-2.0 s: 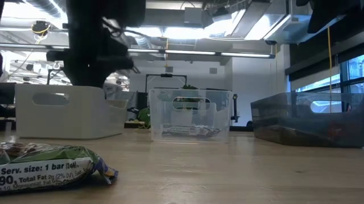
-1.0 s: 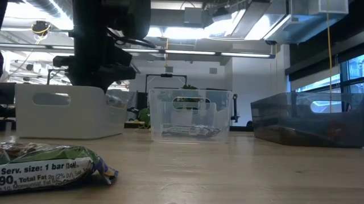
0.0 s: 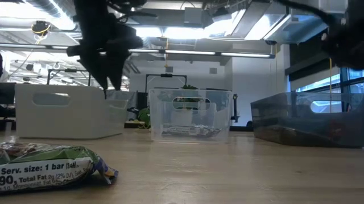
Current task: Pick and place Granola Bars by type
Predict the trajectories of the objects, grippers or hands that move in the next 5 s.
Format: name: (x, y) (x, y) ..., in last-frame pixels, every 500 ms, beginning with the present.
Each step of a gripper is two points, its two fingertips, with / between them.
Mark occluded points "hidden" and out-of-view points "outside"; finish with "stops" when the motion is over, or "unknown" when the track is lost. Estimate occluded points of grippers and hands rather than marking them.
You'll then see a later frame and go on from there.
robot's left gripper: (106, 88)/(117, 89) (131, 84)/(140, 82) (131, 84)/(140, 82) (130, 84)/(140, 82) (140, 81)/(150, 77) (177, 49)/(184, 38) outside outside outside outside outside

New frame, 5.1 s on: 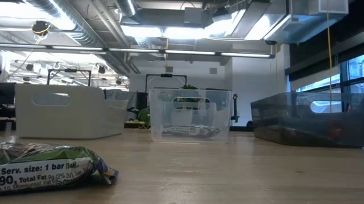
robot's left gripper: outside outside (156, 7)/outside (102, 65)/(108, 63) (85, 95)/(91, 96) (82, 105)/(89, 107) (75, 98)/(89, 101) (95, 55)/(106, 48) (113, 18)/outside (73, 43)/(38, 7) outside
robot's right gripper: outside outside outside outside outside outside outside outside/(198, 1) outside/(198, 4) (225, 2)/(221, 24) (229, 1)/(223, 24)

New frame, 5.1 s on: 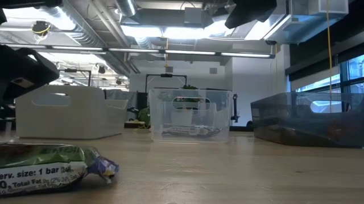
green-wrapped granola bar: (41, 169) (65, 155) (72, 158) (64, 164) (58, 165) (58, 165) (58, 165) (57, 165) (58, 167) (67, 163) (76, 163)
robot's left gripper: outside (45, 149)/(18, 155) (52, 149)/(26, 150) (57, 149)/(1, 148) (39, 109)/outside (44, 127)/outside (33, 165)/outside (32, 166)/outside (36, 183)/outside (47, 179)/(3, 201) (57, 172)/(13, 193)
robot's right gripper: (229, 1)/(223, 24) (229, 1)/(224, 25) (229, 1)/(224, 25) (229, 2)/(224, 25) (231, 6)/(226, 28) (231, 6)/(226, 28) (228, 8)/(224, 28) stops

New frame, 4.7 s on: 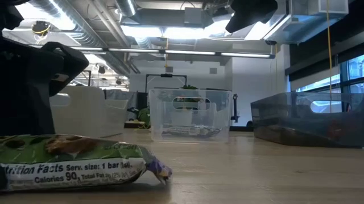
green-wrapped granola bar: (71, 162) (80, 164) (80, 166) (79, 167) (110, 132) (162, 73) (181, 87) (183, 103) (183, 113) (183, 124) (183, 124)
robot's left gripper: (52, 177)/(6, 201) (55, 172)/(6, 194) (58, 172)/outside (57, 171)/outside (64, 179)/(35, 191) (158, 90)/(159, 87) (190, 73)/(196, 69) (189, 104)/(194, 102) (190, 104)/(196, 103) (193, 71)/(203, 64) (160, 11)/outside
robot's right gripper: (229, 8)/(224, 28) (229, 9)/(225, 29) (229, 9)/(225, 29) (232, 12)/(227, 31) (232, 12)/(227, 31) outside/(248, 5) outside/(253, 4) outside/(253, 4) outside/(254, 4) outside/(258, 2) outside

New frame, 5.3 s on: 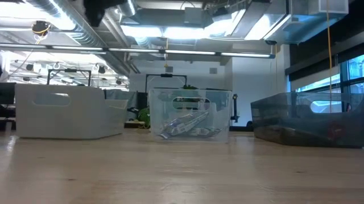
robot's left gripper: outside (101, 3)/outside (92, 13)/outside (90, 34)/(82, 18) stops
robot's right gripper: outside outside outside outside/(301, 7) outside/(305, 15) (331, 15)/(305, 33) (337, 12)/(308, 29) stops

